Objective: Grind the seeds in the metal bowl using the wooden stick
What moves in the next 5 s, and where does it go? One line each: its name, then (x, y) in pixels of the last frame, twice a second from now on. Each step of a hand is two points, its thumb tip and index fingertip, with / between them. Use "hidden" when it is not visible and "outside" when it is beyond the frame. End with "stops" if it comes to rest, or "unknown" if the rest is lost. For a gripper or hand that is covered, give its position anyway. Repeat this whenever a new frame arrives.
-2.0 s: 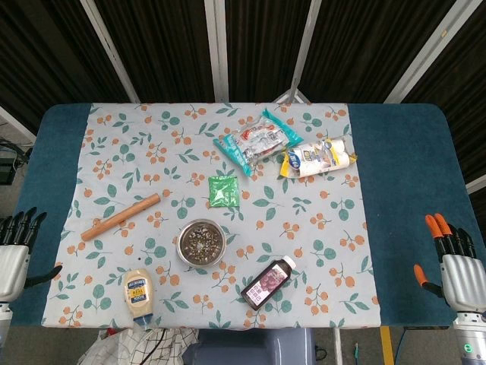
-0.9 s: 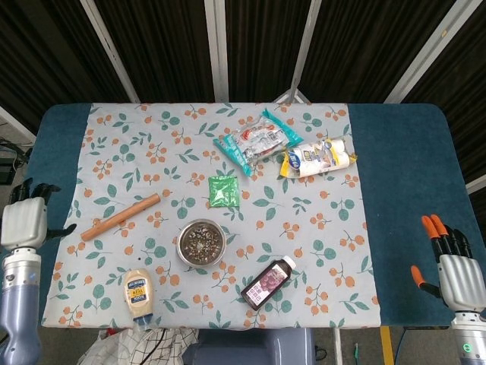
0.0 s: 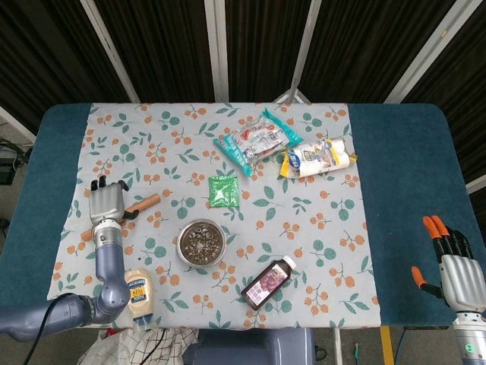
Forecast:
wooden stick: (121, 217) (121, 217) (121, 218) (121, 219) (123, 222) (126, 227) (130, 221) (131, 205) (150, 191) (182, 198) (210, 224)
left hand: (137, 212)/(127, 189) (148, 212)/(140, 192) (153, 214)/(144, 195) (153, 214)/(145, 199) (153, 213)/(146, 202) (153, 210)/(148, 201) (156, 205)/(150, 196) (154, 188)/(149, 178) (166, 178)/(160, 167) (195, 188)/(190, 173) (223, 220)/(221, 204)

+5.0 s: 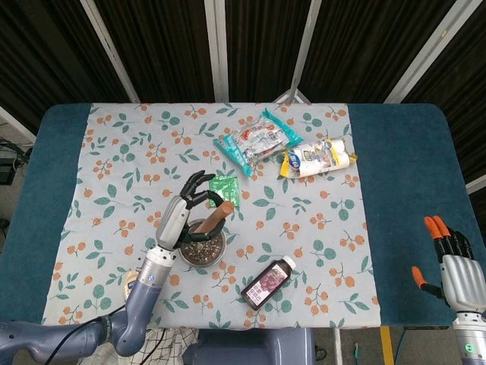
wooden stick: (210, 224) (219, 232) (221, 232) (218, 232) (213, 231) (211, 232) (210, 232) (209, 232) (210, 231) (208, 233) (206, 235)
left hand: (223, 220)/(221, 204) (229, 233)/(227, 216) (228, 234)/(226, 218) (224, 234)/(223, 218) (218, 233)/(217, 215) (216, 233)/(215, 216) (215, 233)/(214, 217) (215, 233)/(215, 216) (217, 233)/(217, 216) (216, 234)/(216, 219) (214, 236)/(214, 222)

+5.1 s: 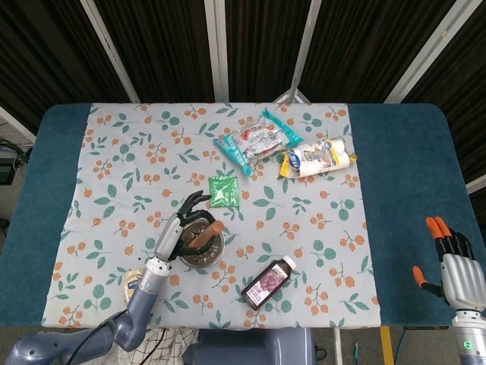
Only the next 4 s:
wooden stick: (206, 236) (206, 232) (211, 233) (207, 235) (206, 229) (175, 207) (131, 194) (118, 205) (118, 213)
left hand: (214, 236)/(213, 222) (213, 233)/(213, 217) (219, 234)/(217, 219) (215, 236)/(213, 221) (213, 231)/(213, 214) (190, 209)/(189, 195) (156, 195)/(154, 181) (147, 206)/(146, 193) (145, 215)/(144, 201)

